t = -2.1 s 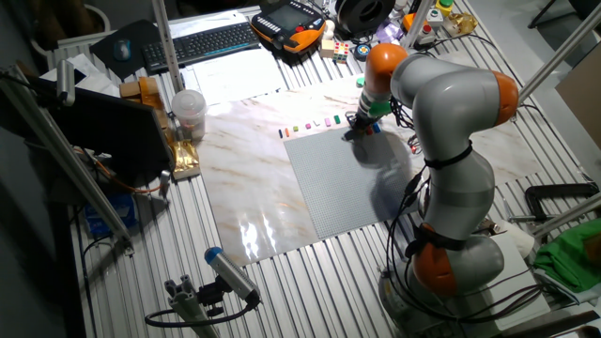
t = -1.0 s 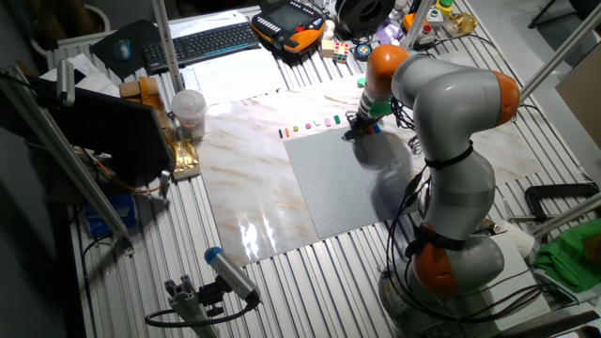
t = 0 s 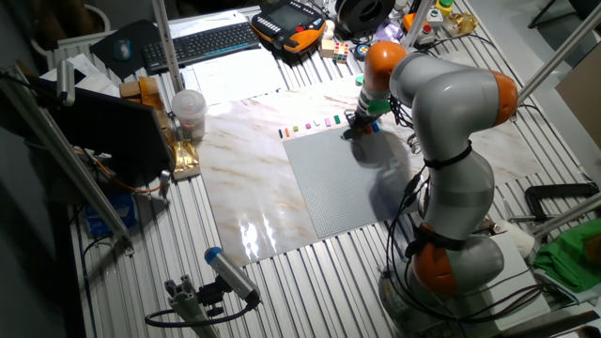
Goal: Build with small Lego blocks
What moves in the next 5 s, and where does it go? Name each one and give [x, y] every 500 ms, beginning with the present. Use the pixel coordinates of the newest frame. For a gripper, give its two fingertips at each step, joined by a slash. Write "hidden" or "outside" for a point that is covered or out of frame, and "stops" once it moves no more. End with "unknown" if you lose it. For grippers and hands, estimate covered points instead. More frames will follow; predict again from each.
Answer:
robot gripper: [351, 127]/[362, 124] [348, 125]/[359, 122] [344, 123]/[356, 121] [340, 122]/[351, 119] [334, 121]/[345, 118] [332, 121]/[343, 118] [332, 121]/[342, 119] [333, 121]/[341, 119] [333, 120]/[340, 118] [336, 120]/[342, 118] [342, 123]/[348, 121]

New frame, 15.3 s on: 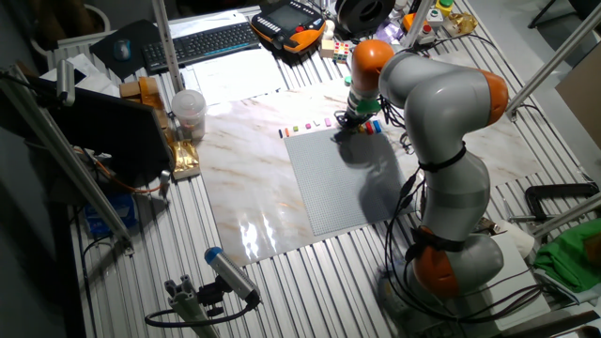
robot gripper: [343, 128]/[354, 125] [342, 126]/[353, 123] [340, 124]/[351, 121] [337, 123]/[348, 121] [337, 124]/[348, 121] [333, 124]/[344, 121] [328, 125]/[339, 122] [325, 124]/[336, 121] stops

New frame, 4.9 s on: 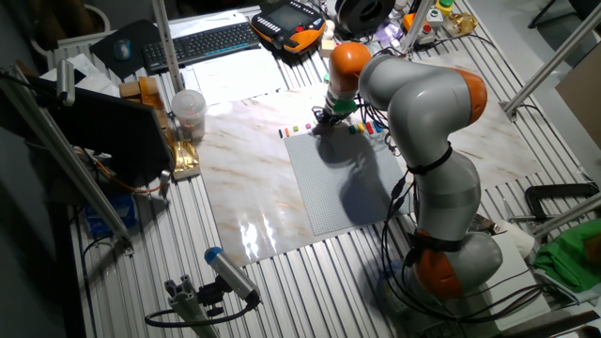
pink Lego brick: [328, 122] [328, 122] [328, 122] [328, 121] [327, 120] [332, 121] [339, 127] [341, 130] stops
robot gripper: [321, 124]/[332, 121] [324, 124]/[331, 122] [324, 124]/[331, 122] [324, 122]/[331, 120] [323, 121]/[330, 119] [328, 122]/[335, 120] [335, 128]/[341, 126] [338, 131]/[345, 129] stops

